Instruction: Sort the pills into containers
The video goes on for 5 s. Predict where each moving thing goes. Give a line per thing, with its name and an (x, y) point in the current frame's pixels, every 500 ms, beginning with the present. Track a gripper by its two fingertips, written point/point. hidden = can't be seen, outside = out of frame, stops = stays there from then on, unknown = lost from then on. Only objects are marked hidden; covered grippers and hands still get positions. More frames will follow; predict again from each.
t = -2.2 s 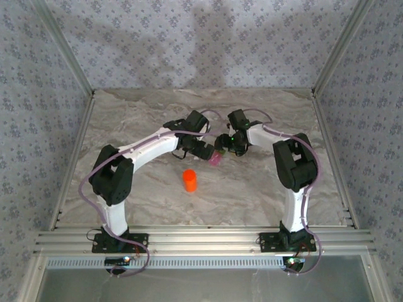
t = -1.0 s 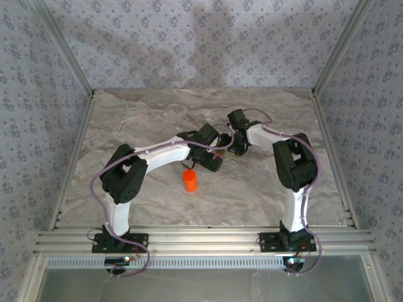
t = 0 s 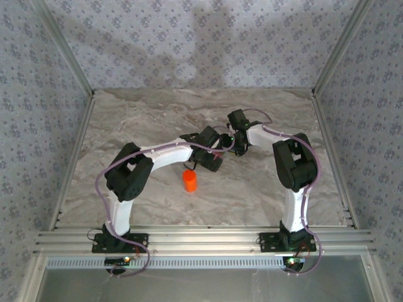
pink and green pill organizer: (218, 155) (215, 154) (214, 155) (213, 156) (213, 156) (213, 156) (212, 156) (212, 156) (209, 157) (207, 158) (205, 159)
robot's left gripper: (197, 155)/(215, 164) (195, 150)/(213, 159) (189, 144)/(207, 151) (185, 141)/(204, 148) (186, 142)/(204, 148) (185, 142)/(204, 148) (186, 121)/(207, 124) (153, 121)/(175, 116) (139, 131)/(158, 120) (139, 133)/(157, 121) (137, 133)/(155, 121)
robot's right gripper: (217, 149)/(229, 152) (217, 149)/(229, 152) (217, 149)/(229, 151) (217, 149)/(229, 151) (217, 149)/(229, 152) (217, 149)/(229, 151) (216, 149)/(229, 152) (214, 145)/(226, 149) (209, 148)/(221, 152) (205, 153)/(217, 157) (206, 150)/(219, 153)

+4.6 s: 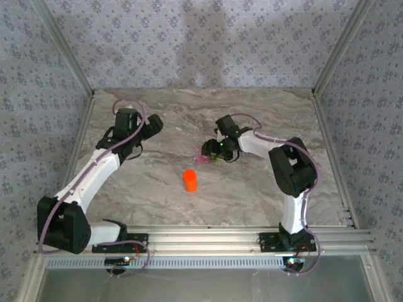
orange pill bottle: (190, 180) (190, 180) (191, 179) (193, 178) (199, 170) (205, 164) (204, 164) (204, 164) (204, 164) (204, 157) (214, 116)
robot's left gripper: (139, 133)/(157, 121) (134, 137)/(151, 123) (135, 154)/(143, 135) (137, 151)/(144, 133) (138, 151)/(145, 133) (138, 151)/(145, 133) (139, 151)/(146, 133) (140, 151)/(147, 133) (140, 152)/(147, 133) (147, 145)/(157, 129) (168, 128)/(184, 132)
robot's right gripper: (204, 154)/(216, 157) (205, 149)/(220, 150) (184, 172)/(201, 162) (181, 182)/(197, 171) (189, 174)/(206, 166) (199, 156)/(215, 155) (196, 158)/(213, 154) (197, 164)/(212, 159) (199, 164)/(211, 160) (201, 159)/(212, 156) (217, 106)/(228, 106)

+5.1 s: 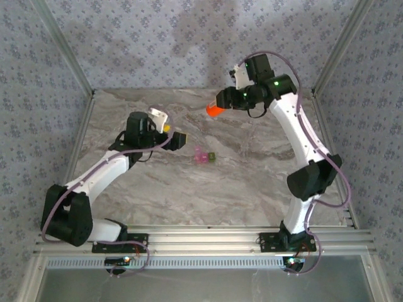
orange pill bottle: (217, 107) (210, 115) (205, 121) (204, 128) (204, 128) (203, 128) (204, 128) (204, 128) (205, 128) (206, 125) (207, 123)
robot's left gripper: (170, 128)/(186, 135) (194, 123)/(205, 138) (197, 123)/(205, 136) (197, 120)/(207, 136) (199, 121)/(208, 137) (201, 121)/(208, 135) (202, 123)/(209, 134) (202, 124)/(208, 134) stops
robot's right gripper: (217, 104)/(227, 105) (211, 110)/(220, 110) (205, 118)/(215, 117) (204, 125)/(213, 124) (202, 124)/(211, 123) (201, 125)/(210, 125) (201, 125)/(210, 125) (201, 125)/(210, 125) (201, 125)/(209, 125) (202, 123)/(212, 124) (215, 112)/(226, 115)

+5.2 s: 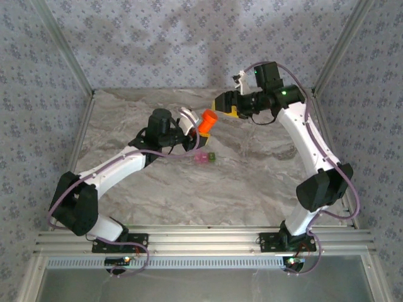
robot's right gripper: (213, 108)/(224, 112) (205, 113)/(215, 117) (208, 117)/(213, 118) (213, 107)/(220, 106) (217, 102)/(228, 108) (206, 110)/(217, 115) (208, 115)/(214, 115) (216, 107)/(223, 109) (213, 105)/(225, 113) (207, 113)/(216, 118) (210, 115)/(215, 116)

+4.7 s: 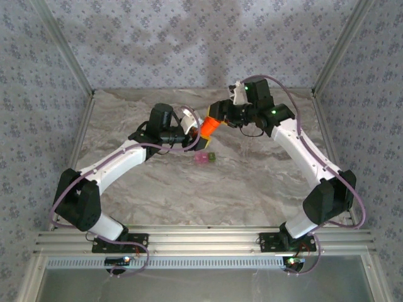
robot's right gripper: (208, 114)/(215, 118) (212, 116)/(216, 115) (220, 104)/(231, 110) (208, 111)/(220, 117) (209, 113)/(216, 115) (206, 110)/(214, 107) (218, 98)/(229, 105) (205, 111)/(218, 117) (206, 112)/(214, 114) (208, 109)/(217, 106) (217, 100)/(229, 108)

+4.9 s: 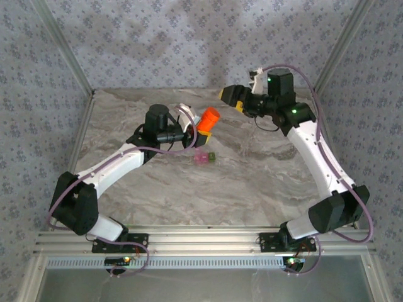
robot's right gripper: (220, 96)/(231, 104) (206, 109)/(219, 116) (207, 112)/(214, 115) (208, 114)/(217, 113) (219, 98)/(230, 108) (207, 108)/(219, 117) (209, 113)/(216, 117) (210, 114)/(213, 114) (220, 103)/(229, 106) (214, 108)/(226, 115) (208, 112)/(217, 116)

